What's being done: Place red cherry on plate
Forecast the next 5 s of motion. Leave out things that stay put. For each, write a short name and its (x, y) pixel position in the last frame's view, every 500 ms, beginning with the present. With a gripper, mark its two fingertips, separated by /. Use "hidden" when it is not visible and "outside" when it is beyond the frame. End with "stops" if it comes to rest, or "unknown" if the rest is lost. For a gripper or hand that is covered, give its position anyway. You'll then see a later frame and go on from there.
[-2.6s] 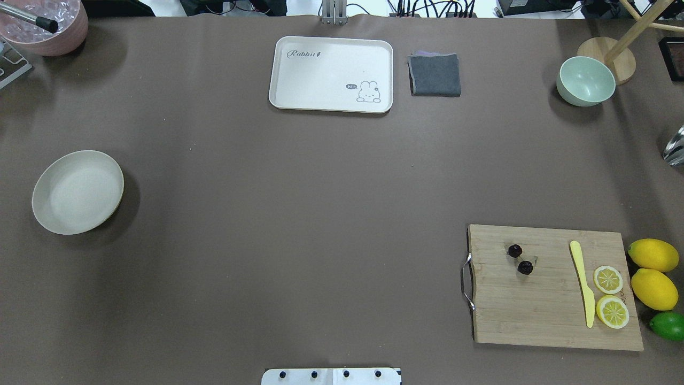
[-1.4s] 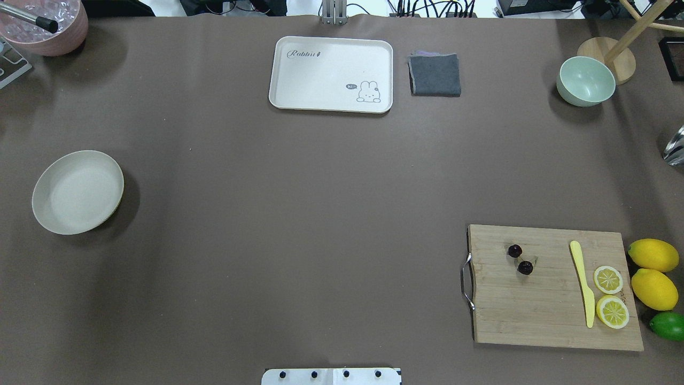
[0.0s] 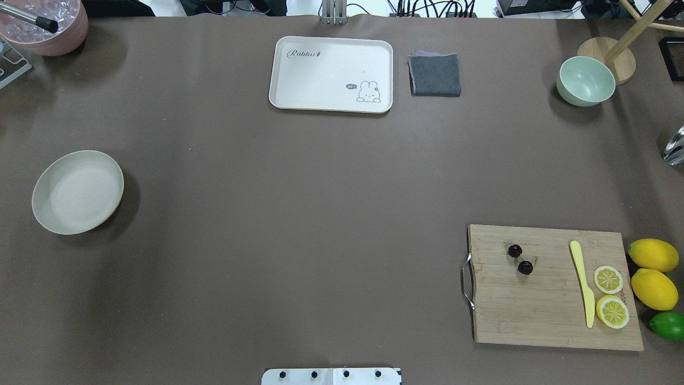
round cream plate: (78, 192) (78, 192) (78, 192) (78, 192) (78, 192) (79, 193) (84, 198) (87, 202) (88, 203) (100, 196) (139, 177)
robot's left gripper: outside outside outside outside (1, 154)/(30, 164) (37, 177)/(64, 188) (52, 185)/(66, 190) (59, 193)/(64, 195) (60, 193)/(64, 194) (63, 185)/(66, 185) (98, 163)/(100, 163)

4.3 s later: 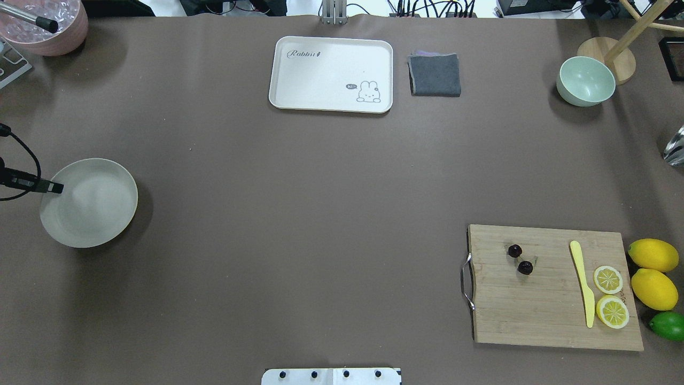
round cream plate: (89, 203) (115, 186) (181, 162) (262, 151) (311, 172) (329, 188) stops
robot's left gripper: (60, 189)/(63, 190) (80, 175)/(81, 176) (136, 149)/(137, 149) (230, 155)/(232, 154) (286, 184)/(288, 183) (293, 196)/(295, 195) (292, 196)/(294, 195) (266, 176)/(291, 166) (237, 143)/(269, 137) (227, 135)/(259, 129) (225, 134)/(258, 129)
robot's right gripper: outside outside outside outside outside (608, 146)/(649, 149) (549, 168)/(590, 172) (518, 196)/(558, 196) (501, 227)/(539, 219) (496, 249)/(533, 238) (511, 253)/(525, 249)

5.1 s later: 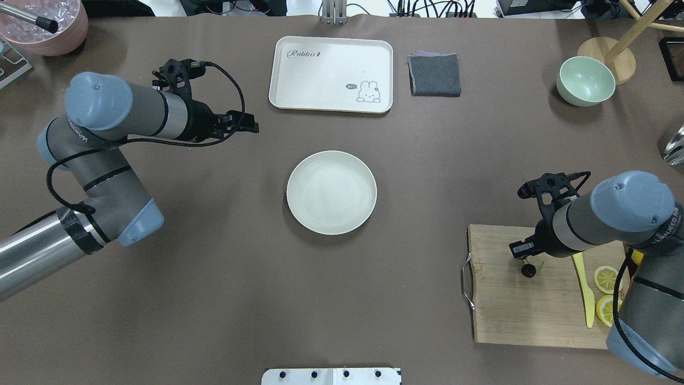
pair of dark red cherries: (526, 262) (501, 244) (455, 216) (416, 197) (370, 180) (343, 185) (335, 189) stops
robot's left gripper: (226, 134)/(258, 129) (217, 124)/(250, 119) (171, 112)/(204, 110) (114, 114)/(148, 111) (49, 107)/(84, 107) (25, 112)/(61, 113) (22, 115)/(57, 116) (5, 116)/(38, 114) outside/(8, 105) outside outside
robot's right gripper: (517, 253)/(525, 251) (497, 234)/(505, 232) (450, 206)/(459, 205) (411, 185)/(419, 185) (367, 170)/(375, 170) (339, 176)/(347, 176) (324, 177)/(338, 179) (318, 162)/(358, 169) (441, 138)/(483, 141) (591, 136)/(636, 133) outside

